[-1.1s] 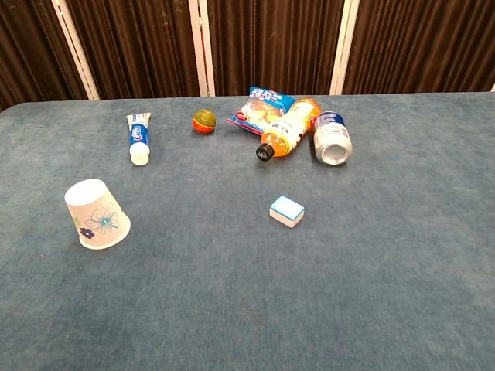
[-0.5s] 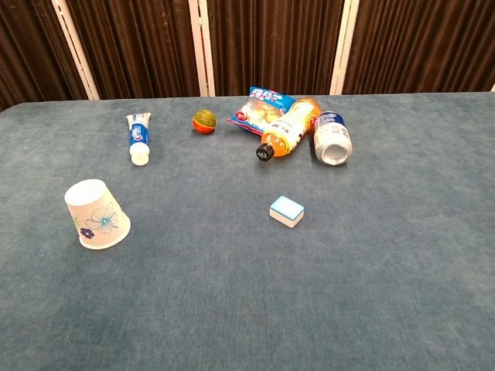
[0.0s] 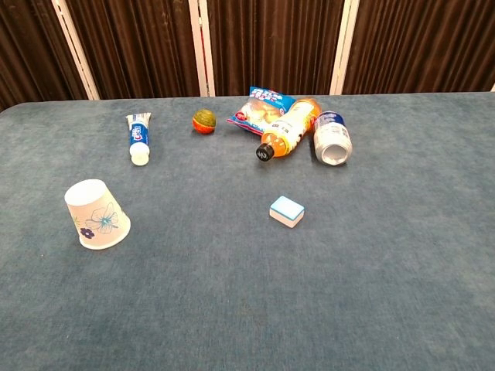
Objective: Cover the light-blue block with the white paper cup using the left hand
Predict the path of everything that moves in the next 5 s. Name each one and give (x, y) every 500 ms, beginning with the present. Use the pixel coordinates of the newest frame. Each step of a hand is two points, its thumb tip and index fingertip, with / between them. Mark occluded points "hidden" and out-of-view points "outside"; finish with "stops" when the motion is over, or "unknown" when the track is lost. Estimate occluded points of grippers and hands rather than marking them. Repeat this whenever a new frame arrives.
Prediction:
white paper cup with flower print: (97, 214) (97, 214) (97, 214) (97, 214) (127, 195) (203, 159) (270, 171) (282, 181) (285, 193) (287, 202) (287, 202)
left robot hand: outside (17, 199)/(50, 123) (56, 221)/(106, 154) (78, 227)/(118, 177) (115, 202)/(147, 159) (194, 165)/(220, 122) (268, 177)/(291, 139) (283, 188)/(304, 151) (284, 195)/(315, 144) (254, 190)/(296, 115) (138, 161)/(179, 63)

